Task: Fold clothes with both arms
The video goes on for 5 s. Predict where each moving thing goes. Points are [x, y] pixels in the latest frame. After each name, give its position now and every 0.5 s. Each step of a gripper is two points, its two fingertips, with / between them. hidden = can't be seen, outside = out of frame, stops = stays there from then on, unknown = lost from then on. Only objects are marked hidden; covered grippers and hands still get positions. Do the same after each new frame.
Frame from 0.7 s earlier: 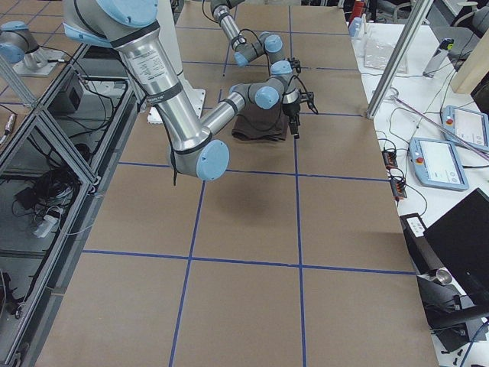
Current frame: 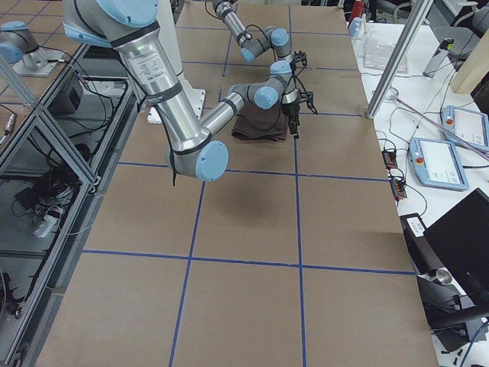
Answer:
robot's left gripper: [294, 84]/[295, 93] [293, 81]/[293, 89] [283, 79]/[282, 85] [260, 85]/[259, 90] [251, 91]/[251, 94] [251, 91]/[251, 95] [249, 93]/[249, 93] [237, 88]/[237, 88] [242, 78]/[241, 82] [270, 46]/[266, 53] [286, 4]/[280, 13]
robot's right gripper: [297, 126]/[297, 138] [296, 125]/[296, 137] [294, 122]/[294, 134] [294, 122]/[294, 134] [294, 122]/[294, 134] [294, 122]/[294, 135] [294, 122]/[294, 135] [294, 122]/[294, 135] [293, 120]/[293, 133] [295, 132]/[298, 147] [298, 169]/[305, 187]

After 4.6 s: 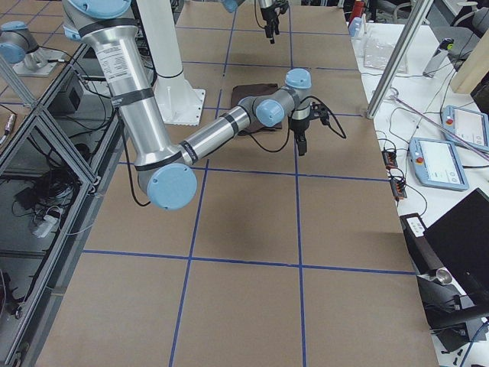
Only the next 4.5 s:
robot's left gripper: [277, 34]/[273, 42] outside/[280, 5] outside outside outside stops
robot's right gripper: [297, 141]/[302, 157] [294, 180]/[300, 200] [266, 211]/[266, 235] [253, 211]/[251, 236] stops

